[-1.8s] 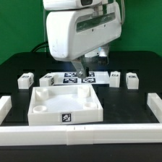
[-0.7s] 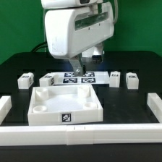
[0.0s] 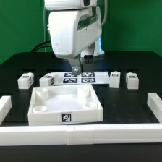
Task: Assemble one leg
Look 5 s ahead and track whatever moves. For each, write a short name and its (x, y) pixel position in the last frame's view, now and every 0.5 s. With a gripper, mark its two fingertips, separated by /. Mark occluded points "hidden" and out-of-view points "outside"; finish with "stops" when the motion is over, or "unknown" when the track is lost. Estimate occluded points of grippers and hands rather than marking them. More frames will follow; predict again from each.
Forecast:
white square tabletop: (65, 105) (65, 105) (65, 105) (65, 105) (65, 105) (62, 105) (60, 106) (68, 107) (82, 109) (98, 110) (114, 111)
gripper: (78, 73)/(87, 64) (72, 78)/(73, 69) (69, 81)/(69, 72) (67, 94)/(67, 84) (67, 96)/(68, 86) (67, 93)/(67, 90) (67, 92)/(67, 91) (75, 94)/(75, 92) (99, 96)/(99, 95) (117, 97)/(117, 96) (120, 97)/(120, 96)

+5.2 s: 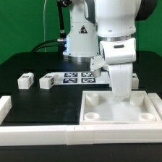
gripper: (120, 98)/(119, 96) (120, 103)/(118, 92) (120, 103)/(118, 91) (120, 87)/(121, 78) (117, 87)/(123, 78) (110, 83)/(130, 77) (120, 79)/(144, 76) (120, 78)/(144, 76) (127, 75)/(150, 75) (122, 80)/(144, 77) (125, 78)/(147, 76)

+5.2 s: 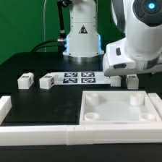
white table leg with tags: (132, 80) (132, 80) (133, 80) (133, 80) (134, 77) (135, 72) (135, 70) (137, 70) (140, 71) (144, 71) (147, 72)
gripper: (126, 79)/(148, 76) (124, 82)/(146, 80) (125, 83)/(141, 81) (128, 82)/(138, 81) (129, 77)/(139, 76) (130, 72)/(140, 71) (130, 71)/(140, 70) (132, 69)/(143, 68) (146, 63)/(157, 61) (146, 63)/(157, 61) (142, 72)/(155, 70)

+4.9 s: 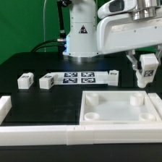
white table leg with tags: (147, 70) (148, 78) (149, 85) (150, 92) (149, 96) (149, 100) stops
gripper: (141, 71)/(154, 69) (141, 72)/(154, 70) (143, 80)/(157, 78) (143, 89)/(157, 87) (141, 97)/(155, 95) (142, 97)/(157, 95) (134, 99)/outside (133, 100)/outside (137, 94)/outside (136, 96)/outside (134, 94)/outside

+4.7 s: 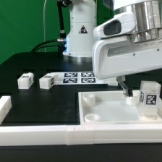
white square tabletop: (118, 112) (118, 112) (118, 112) (120, 112) (121, 112) (122, 112) stops
gripper: (133, 96)/outside (134, 95)/outside (140, 93)/(160, 89) (142, 93)/(158, 90) (146, 91)/(161, 93) (150, 91)/outside (142, 91)/outside (137, 99)/outside (139, 101)/outside (146, 98)/(157, 94) (145, 97)/(160, 95)

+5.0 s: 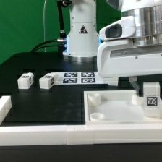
white table leg with tags: (152, 101) (151, 101) (152, 101) (153, 102) (153, 102) (153, 102) (153, 103) (152, 103) (152, 103) (153, 103) (154, 104)
gripper: (145, 97)/(160, 95) (146, 95)/(158, 97) (142, 94)/outside (139, 99)/outside (142, 100)/outside (149, 99)/(161, 96) (146, 98)/(161, 97) (145, 97)/(159, 99) (145, 96)/(156, 99) (140, 96)/outside (140, 98)/outside

